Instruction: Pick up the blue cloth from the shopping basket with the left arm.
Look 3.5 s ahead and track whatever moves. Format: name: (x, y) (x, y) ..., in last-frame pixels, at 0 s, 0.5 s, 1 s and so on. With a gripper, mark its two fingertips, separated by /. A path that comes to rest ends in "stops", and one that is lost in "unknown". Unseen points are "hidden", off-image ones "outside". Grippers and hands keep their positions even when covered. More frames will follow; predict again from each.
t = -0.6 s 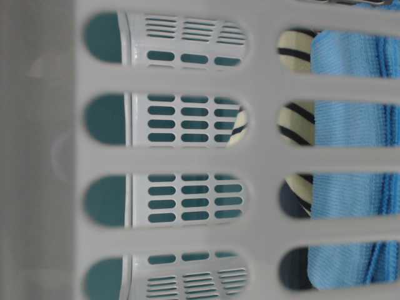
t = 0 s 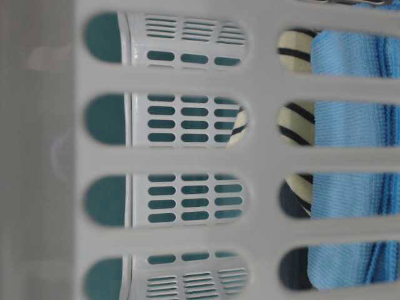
blue cloth: (358, 156) (358, 156) (358, 156) (358, 154) (358, 152) (312, 148) (62, 138) hidden
gripper: outside outside (181, 167)/(175, 176) (244, 161)/(239, 172) (322, 152)/(319, 168) (386, 145)/(384, 164) outside outside

